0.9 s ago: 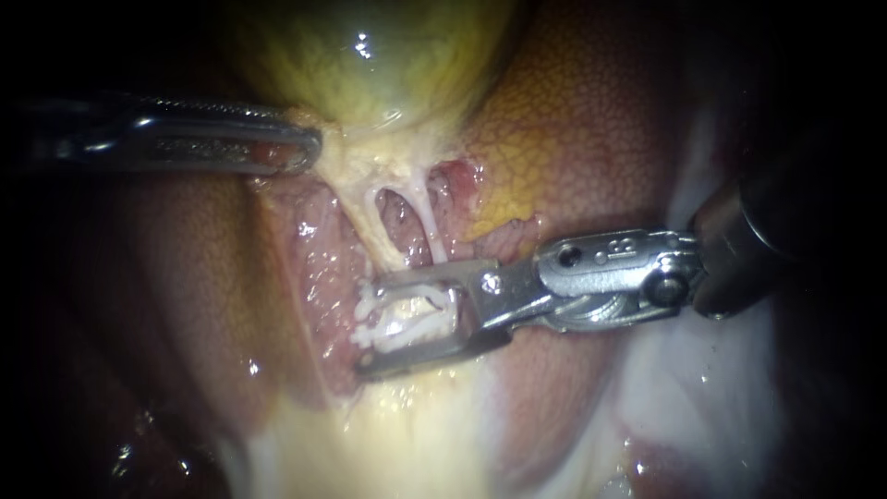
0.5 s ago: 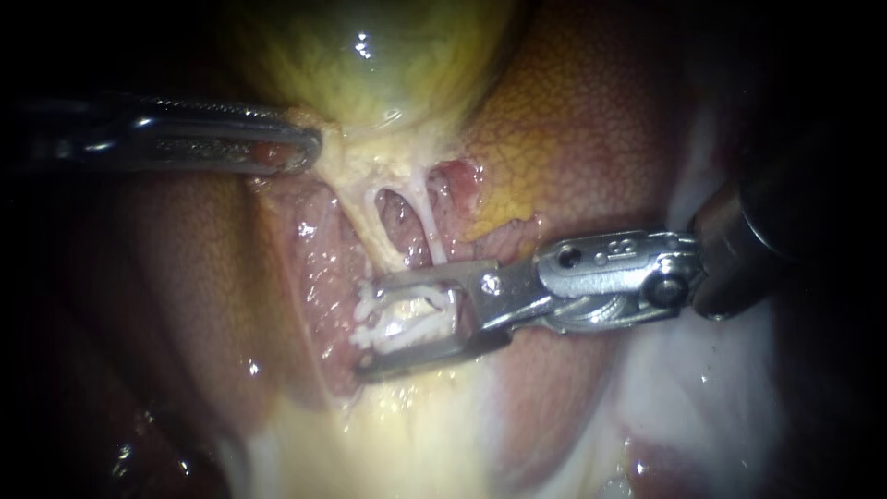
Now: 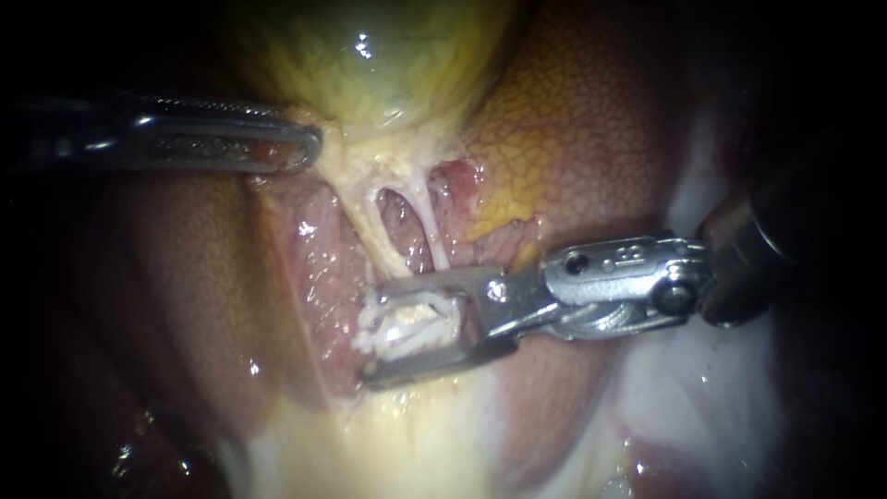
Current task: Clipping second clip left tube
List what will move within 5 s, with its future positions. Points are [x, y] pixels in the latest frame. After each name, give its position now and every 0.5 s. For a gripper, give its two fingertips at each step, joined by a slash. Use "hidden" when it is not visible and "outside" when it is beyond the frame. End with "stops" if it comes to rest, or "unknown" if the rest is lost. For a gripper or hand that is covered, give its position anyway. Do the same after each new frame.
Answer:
white surgical clip: [412, 324] [423, 338] [449, 345] [464, 337] [469, 327] [462, 319] [454, 314] [441, 311] [421, 319] [402, 336] [389, 347]
cream-colored duct: [388, 263] [383, 269] [373, 274] [372, 274] [371, 274] [371, 274] [371, 274] [370, 274] [363, 274] [355, 278] [367, 280]
right gripper: [370, 292]/[366, 380] [374, 305]/[374, 395] [398, 310]/[398, 406] [409, 305]/[413, 399] [415, 297]/[421, 389] [410, 291]/[417, 382] [404, 286]/[411, 375] [396, 283]/[395, 370] [371, 293]/[373, 378] [345, 313]/[356, 395] [327, 327]/[350, 409]

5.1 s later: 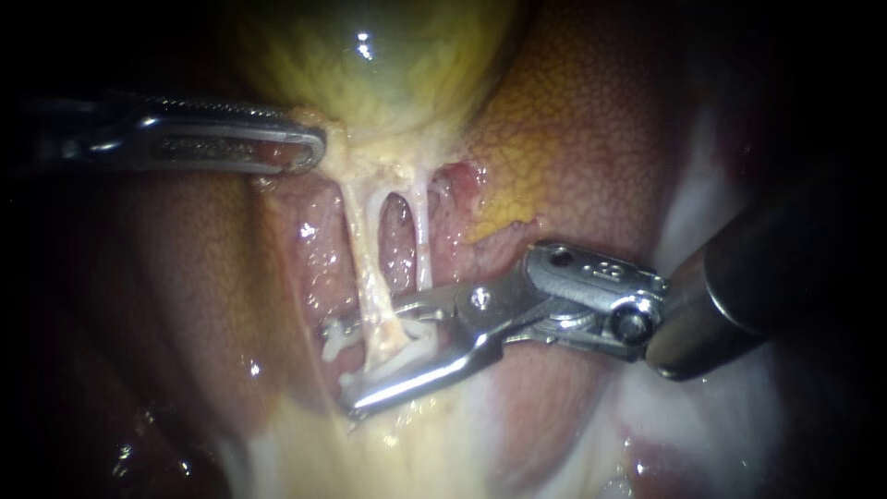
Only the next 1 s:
white surgical clip: [387, 349] [388, 373] [383, 365]
right gripper: [324, 330]/[349, 412] [326, 355]/[355, 435] [322, 367]/[337, 402]

